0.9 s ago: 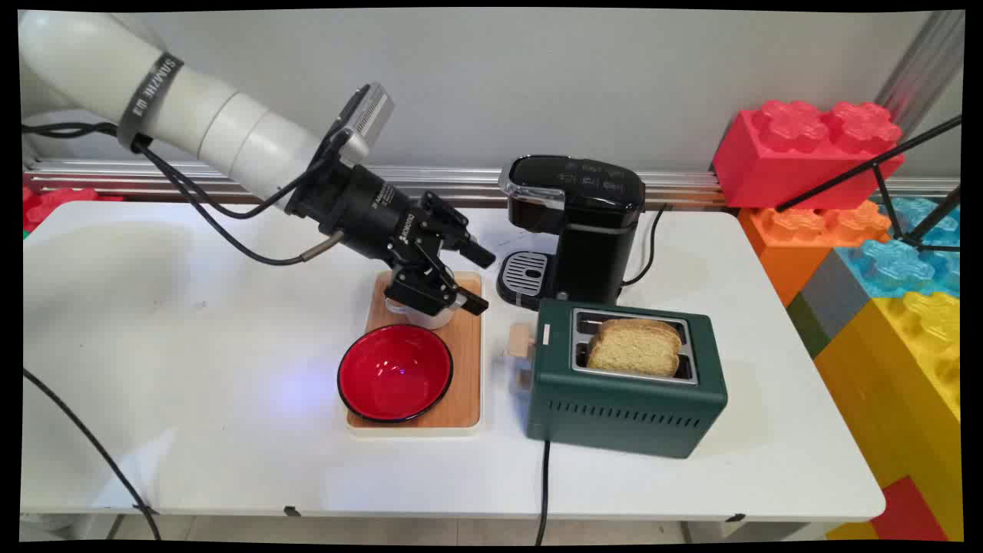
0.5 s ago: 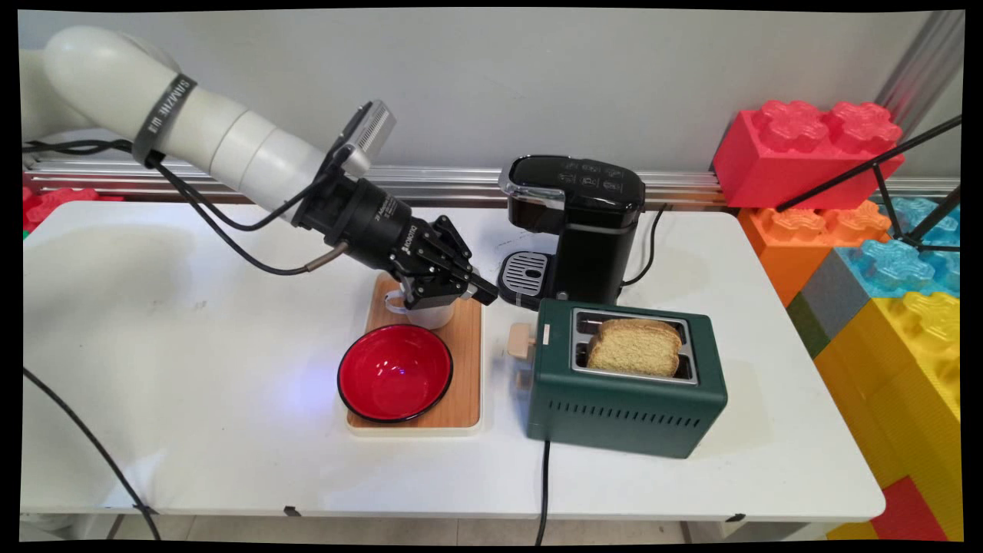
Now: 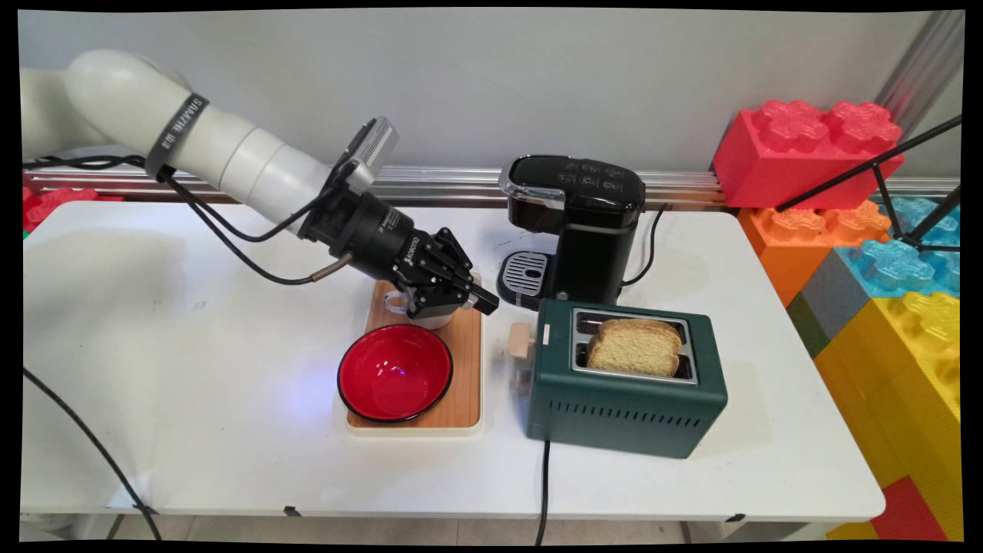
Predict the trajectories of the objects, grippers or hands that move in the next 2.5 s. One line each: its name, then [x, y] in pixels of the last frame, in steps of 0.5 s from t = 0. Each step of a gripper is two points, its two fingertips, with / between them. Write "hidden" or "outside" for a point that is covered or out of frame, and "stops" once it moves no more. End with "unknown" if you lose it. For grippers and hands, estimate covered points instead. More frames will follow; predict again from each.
black robot gripper: [491, 310]/[498, 301] [499, 326]/[505, 315] [510, 332]/[516, 321] [520, 336]/[526, 326] [522, 341]/[528, 331] [521, 348]/[527, 339]

